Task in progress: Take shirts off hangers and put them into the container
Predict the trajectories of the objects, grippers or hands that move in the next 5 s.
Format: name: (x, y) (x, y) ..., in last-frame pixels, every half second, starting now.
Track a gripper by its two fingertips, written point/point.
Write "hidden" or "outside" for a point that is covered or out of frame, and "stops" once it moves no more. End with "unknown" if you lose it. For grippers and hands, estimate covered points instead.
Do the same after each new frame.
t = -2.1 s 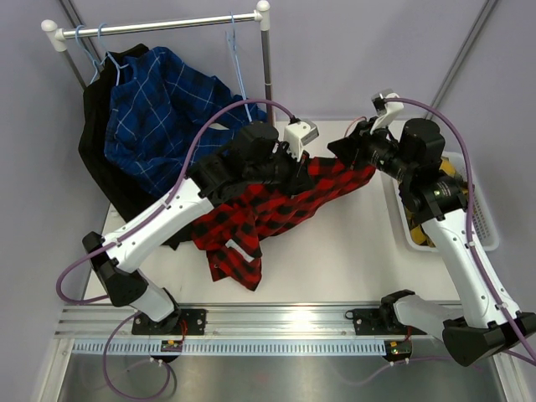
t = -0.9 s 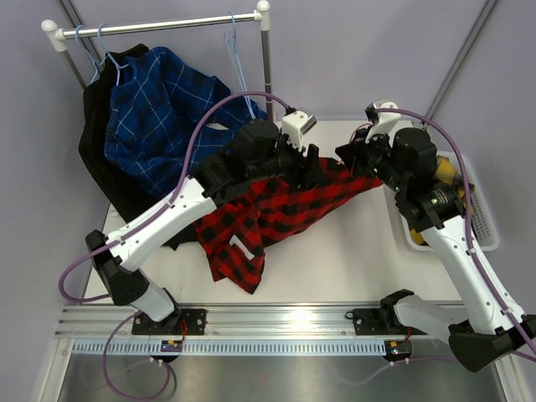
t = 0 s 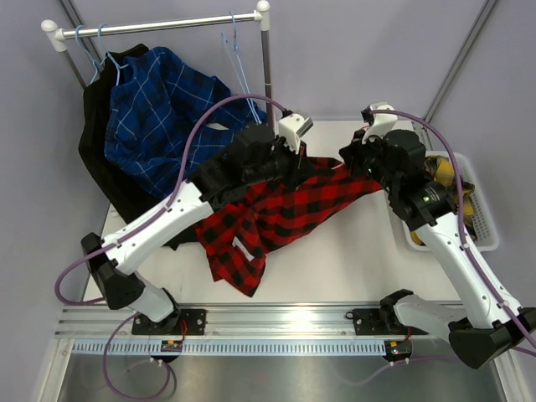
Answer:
red and black plaid shirt: (273, 209) (283, 208) (294, 207) (300, 213) (316, 218) (312, 221) (312, 221) (312, 221) (311, 221) (309, 221) (305, 222)
pink wire hanger: (331, 175) (337, 169) (338, 169) (339, 184) (337, 167) (327, 187) (323, 191) (314, 191) (298, 192) (280, 195) (230, 186)
robot's left gripper: (316, 170)/(316, 170) (281, 180)/(281, 180) (264, 187)/(264, 187) (246, 176)/(246, 176) (269, 203)/(277, 208) (250, 165)/(277, 183) (288, 192)/(301, 207) (293, 201)/(293, 201) (277, 205)/(277, 205) (254, 214)/(254, 214) (207, 222)/(207, 222)
robot's right gripper: (343, 150)/(344, 150) (355, 143)/(356, 143) (356, 143)/(356, 143) (356, 158)/(357, 158) (363, 143)/(363, 143) (347, 159)/(347, 159) (336, 160)/(336, 159) (328, 158)/(331, 157) (312, 176)/(335, 163) (327, 193)/(354, 183) (334, 196)/(363, 193)

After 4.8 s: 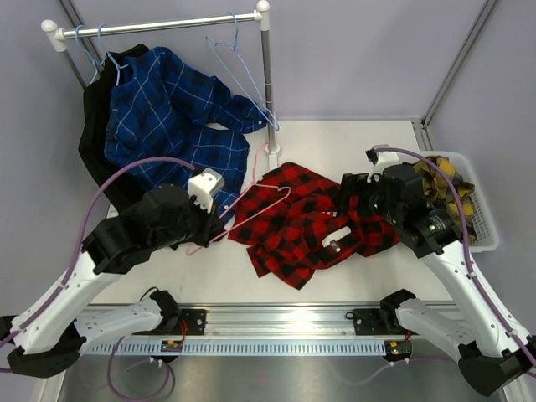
red and black plaid shirt: (305, 222) (305, 222) (305, 222) (305, 222) (305, 222) (303, 222) (297, 219) (330, 186) (413, 136) (446, 137) (453, 119)
pink wire hanger: (245, 203) (200, 151) (189, 67) (193, 73) (197, 77) (201, 74) (202, 71) (201, 71) (200, 73) stops
robot's left gripper: (223, 224)/(223, 224) (192, 177)/(192, 177) (185, 95)/(185, 95) (190, 99)/(190, 99) (182, 113)/(211, 113) (161, 121)/(199, 119) (159, 135)/(196, 134) (159, 142)/(196, 141) (155, 142)/(192, 141) (159, 143)/(195, 142) (163, 144)/(199, 144)
robot's right gripper: (333, 199)/(362, 195) (333, 199)/(362, 196) (334, 206)/(363, 202) (333, 208)/(361, 204) (338, 208)/(367, 209) (326, 217)/(353, 226) (312, 220)/(331, 226) (327, 205)/(329, 206) (463, 82)/(464, 83) (493, 97)/(495, 98) (507, 69)/(508, 70)

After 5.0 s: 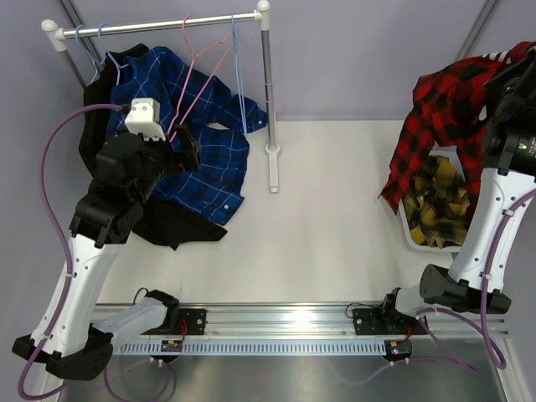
red and black plaid shirt: (451, 119) (485, 122) (472, 132) (445, 168) (431, 189) (431, 189) (437, 192) (438, 194) stops
pink wire hanger: (198, 75) (200, 76) (200, 76) (201, 77) (201, 78) (200, 79) (203, 80) (205, 80) stops
robot's left gripper: (163, 144)/(199, 144) (169, 144)/(204, 144) (174, 145)/(208, 145) (178, 149)/(211, 150) (174, 153)/(207, 154) (174, 153)/(208, 154) (172, 157)/(206, 158) (171, 158)/(204, 158) (148, 154)/(185, 154) (101, 185)/(142, 179) (111, 198)/(150, 193)
robot's right gripper: (507, 69)/(509, 70) outside (521, 89)/(522, 91) (458, 180)/(459, 182) (447, 206)/(448, 210) (441, 137)/(456, 156) (420, 169)/(429, 186) (430, 168)/(441, 188) (475, 112)/(511, 134) (433, 156)/(469, 169) (423, 165)/(458, 177)

